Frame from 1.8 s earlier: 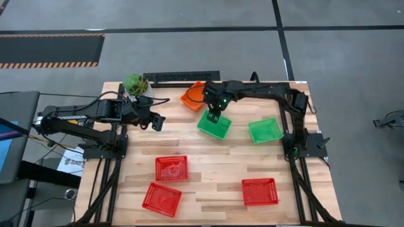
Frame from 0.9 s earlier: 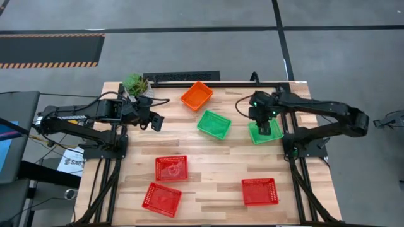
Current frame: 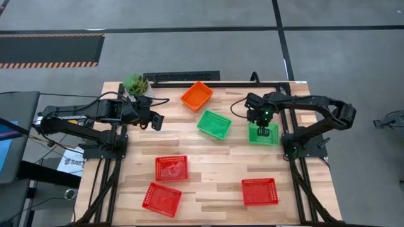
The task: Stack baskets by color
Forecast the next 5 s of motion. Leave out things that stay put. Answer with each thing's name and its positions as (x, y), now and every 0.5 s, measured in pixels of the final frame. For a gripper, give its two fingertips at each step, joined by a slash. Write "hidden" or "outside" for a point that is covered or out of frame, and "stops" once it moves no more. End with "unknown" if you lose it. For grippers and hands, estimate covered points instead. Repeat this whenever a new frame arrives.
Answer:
green plastic basket: (264, 134) (248, 120) (232, 106) (216, 116) (216, 119) (217, 121) (216, 122) stops
robot's right gripper: (259, 125)/(259, 125) (258, 114)/(258, 114) (234, 98)/(234, 98) (214, 108)/(214, 108) (215, 111)/(215, 111) (216, 114)/(216, 114) stops

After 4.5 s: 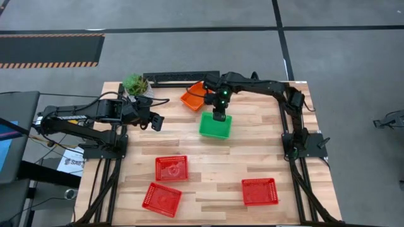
green plastic basket: (215, 125) (215, 125) (216, 125) (216, 124) (220, 112) stops
green plastic basket: (215, 126) (215, 126) (216, 125) (216, 125) (220, 112) stops
red plastic basket: (259, 192) (259, 192) (259, 192) (259, 192) (259, 192) (259, 192) (259, 192) (247, 183) (232, 171) (217, 160) (195, 162)
robot's right gripper: (216, 117)/(216, 114) (216, 116)/(217, 112) (211, 143)/(210, 139) (213, 139)/(213, 136) (221, 127)/(222, 123) (239, 136)/(240, 132) (259, 176)/(258, 166) (262, 180)/(261, 171) (257, 176)/(257, 175) (227, 156)/(227, 156) (194, 146)/(194, 146)

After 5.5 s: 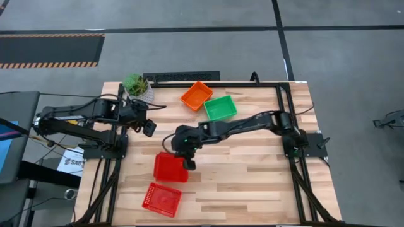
red plastic basket: (171, 167) (182, 164) (193, 161) (200, 154) (199, 139) (198, 127) stops
red plastic basket: (172, 168) (183, 165) (194, 162) (200, 154) (199, 140) (198, 128) stops
robot's right gripper: (175, 156)/(175, 155) (187, 157)/(187, 156) (203, 154)/(203, 153) (203, 148)/(203, 147) (205, 132)/(205, 131) (204, 120)/(204, 119) (203, 121)/(204, 117) (199, 117)/(202, 110) (191, 145)/(193, 137) (172, 167)/(174, 158) (171, 178)/(172, 170)

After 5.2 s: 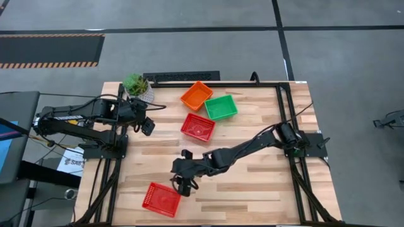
red plastic basket: (162, 199) (162, 199) (163, 199) (165, 199) (170, 188) (175, 161) (177, 140) (191, 124) (201, 114) (199, 124) (202, 128)
robot's right gripper: (170, 180)/(171, 172) (169, 187)/(170, 179) (173, 193)/(174, 185) (176, 188)/(176, 187) (181, 178)/(181, 177) (185, 153)/(186, 153) (188, 133)/(188, 133) (213, 107)/(213, 107) (212, 110)/(212, 110) (207, 118)/(207, 118) (210, 120)/(211, 120)

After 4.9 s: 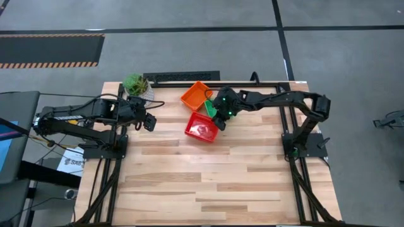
robot's left gripper: (147, 113)/(155, 117) (147, 113)/(155, 117) (147, 113)/(155, 117) (148, 117)/(155, 120) (155, 117)/(162, 121) (153, 100)/(157, 107) (146, 115)/(147, 120) (155, 124)/(156, 130) stops
robot's right gripper: (211, 120)/(211, 120) (212, 120)/(212, 119) (214, 122)/(214, 120) (212, 103)/(214, 98) (253, 94)/(254, 88) (262, 111)/(262, 107) (258, 123)/(258, 118) (253, 131)/(252, 125) (252, 139)/(251, 133) stops

